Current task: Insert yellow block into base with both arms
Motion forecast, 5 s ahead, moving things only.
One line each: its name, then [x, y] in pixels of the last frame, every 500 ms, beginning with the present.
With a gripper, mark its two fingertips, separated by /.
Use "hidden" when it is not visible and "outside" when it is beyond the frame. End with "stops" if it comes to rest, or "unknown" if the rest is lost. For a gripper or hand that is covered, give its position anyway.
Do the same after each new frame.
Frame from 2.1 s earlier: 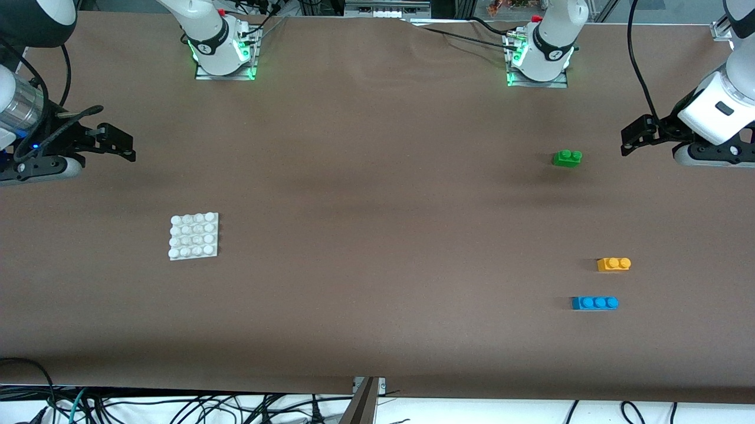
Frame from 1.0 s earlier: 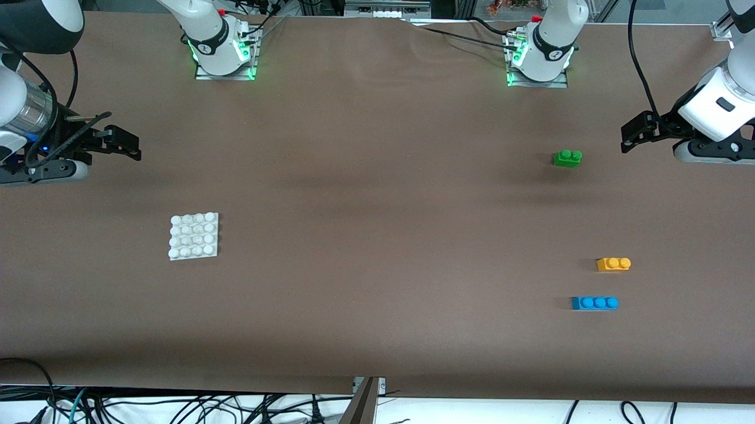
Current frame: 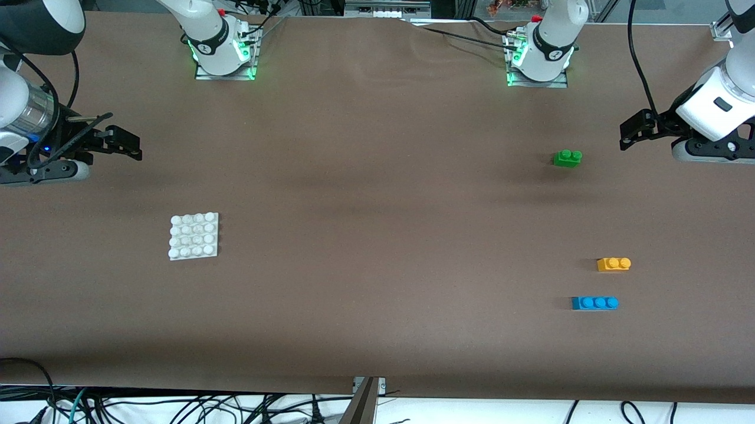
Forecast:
robot's right gripper: [93, 160]/[138, 156] [94, 160]/[138, 156] [94, 160]/[138, 156] [96, 162]/[140, 158] [114, 193]/[153, 190] [130, 218]/[165, 216] [155, 233]/[186, 231] [161, 239]/[189, 236] [160, 241]/[188, 237] [161, 241]/[190, 238] [168, 241]/[191, 239]

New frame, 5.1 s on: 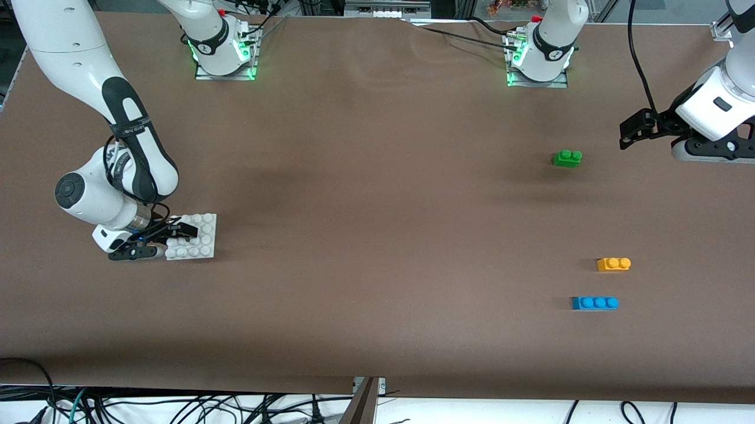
white studded base: [191, 237] [205, 239] [254, 239] [319, 238] [372, 236] [405, 227] [417, 225] stops
robot's left gripper: [623, 145]/[670, 147] [623, 145]/[670, 147] [623, 145]/[670, 147] [625, 145]/[673, 147] [625, 145]/[673, 147] [625, 145]/[673, 147] [625, 145]/[673, 147] [625, 145]/[673, 147] [624, 149]/[670, 151] [625, 175]/[668, 175] [625, 235]/[663, 237]
robot's right gripper: [169, 241]/[191, 239] [181, 242]/[203, 242] [229, 241]/[250, 241] [296, 238]/[318, 239] [349, 236]/[370, 237] [386, 228]/[408, 225] [393, 229]/[415, 226] [383, 237]/[413, 236] [295, 256]/[328, 259] [140, 202]/[180, 201] [82, 159]/[127, 157]

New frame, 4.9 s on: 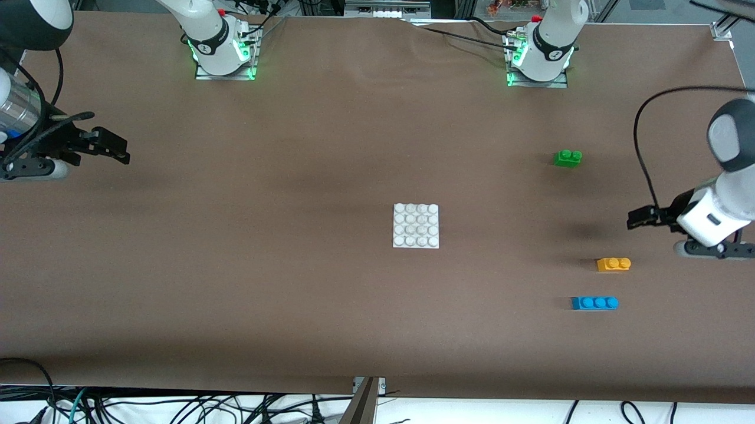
yellow block: [613, 265] [613, 265] [613, 265] [613, 265] [616, 266] [563, 244] [501, 227] hidden hidden hidden hidden
robot's left gripper: [630, 225]/[669, 227] [608, 260]/[643, 262] [604, 264]/[636, 266] [599, 264]/[627, 265] [604, 264]/[626, 266] [554, 241]/[579, 243] [442, 216]/[467, 219] [403, 212]/[426, 215] stops

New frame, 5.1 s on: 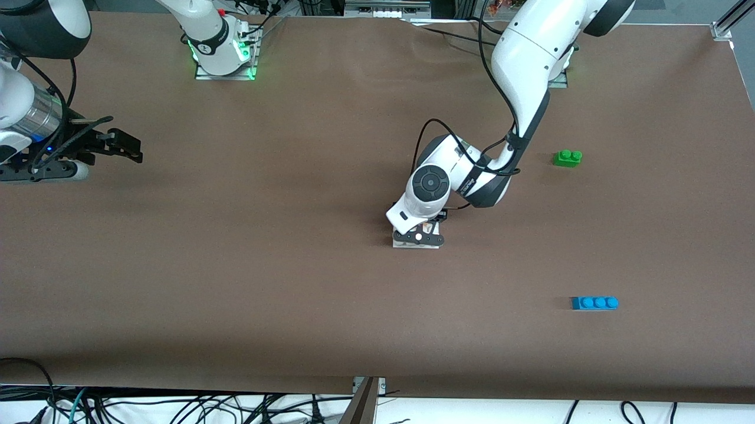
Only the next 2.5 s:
robot's left gripper: [405, 216]/[427, 218] [401, 211]/[432, 215] [436, 200]/[473, 200] [545, 191]/[587, 186] [610, 170]/[655, 169] [616, 162]/[663, 162]

